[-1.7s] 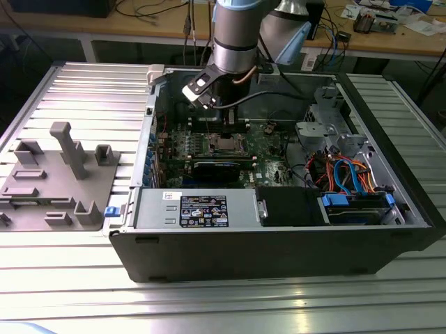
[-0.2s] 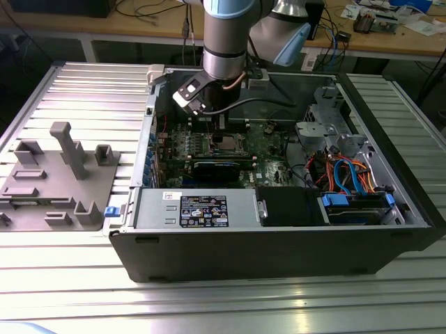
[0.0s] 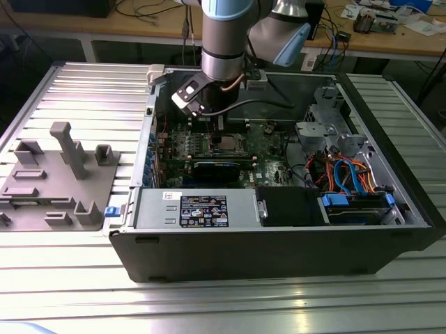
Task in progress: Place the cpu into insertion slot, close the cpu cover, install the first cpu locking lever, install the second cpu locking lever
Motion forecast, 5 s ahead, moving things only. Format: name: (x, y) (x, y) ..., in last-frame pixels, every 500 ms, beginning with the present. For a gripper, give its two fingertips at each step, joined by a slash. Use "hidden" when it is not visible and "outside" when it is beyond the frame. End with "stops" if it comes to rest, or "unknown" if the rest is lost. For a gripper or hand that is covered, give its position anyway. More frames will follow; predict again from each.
gripper: (216, 141)/(216, 141) (215, 143)/(215, 143) (215, 144)/(215, 144) (215, 144)/(215, 144) (215, 144)/(215, 144) (216, 142)/(216, 142) (216, 141)/(216, 141) (222, 141)/(222, 141) (226, 141)/(226, 141) stops

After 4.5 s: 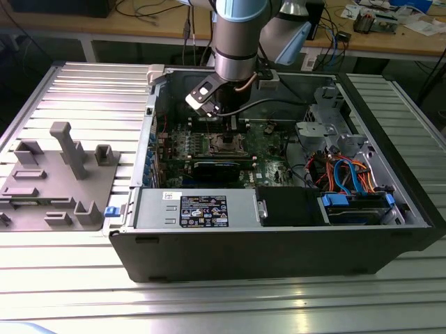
gripper: (227, 141)/(227, 141) (227, 141)/(227, 141) (227, 141)/(227, 140) (227, 139)/(227, 139) (227, 138)/(227, 137) (228, 137)/(227, 136) (228, 137)/(227, 136) (228, 136)/(228, 136) (228, 134)/(228, 134) (228, 132)/(228, 132) (229, 129)/(228, 128)

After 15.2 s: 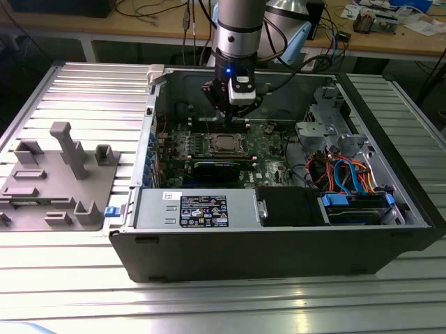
gripper: (229, 126)/(228, 126) (229, 126)/(228, 126) (228, 126)/(228, 126) (228, 126)/(228, 126) (228, 126)/(228, 126) (228, 126)/(228, 126) (228, 126)/(228, 126) (228, 126)/(228, 126) (222, 125)/(222, 125) (214, 125)/(213, 125) (212, 125)/(212, 125)

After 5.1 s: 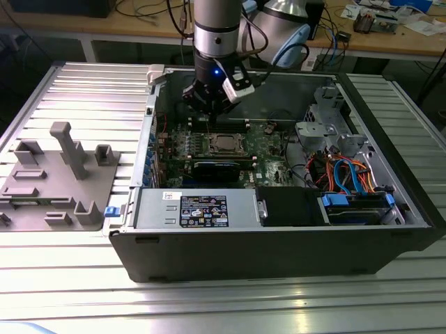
metal cpu locking lever: (207, 123) (207, 123) (207, 123) (207, 123) (207, 123) (207, 123) (207, 123) (208, 123) (212, 125) (216, 126) (220, 127)
gripper: (212, 125)/(212, 125) (206, 125)/(206, 125) (201, 125)/(201, 125) (200, 124)/(199, 124) (199, 123)/(199, 123) (199, 121)/(198, 121) (199, 118)/(198, 118) (199, 118)/(199, 118) (201, 118)/(201, 118) (203, 118)/(203, 118) (205, 118)/(205, 118)

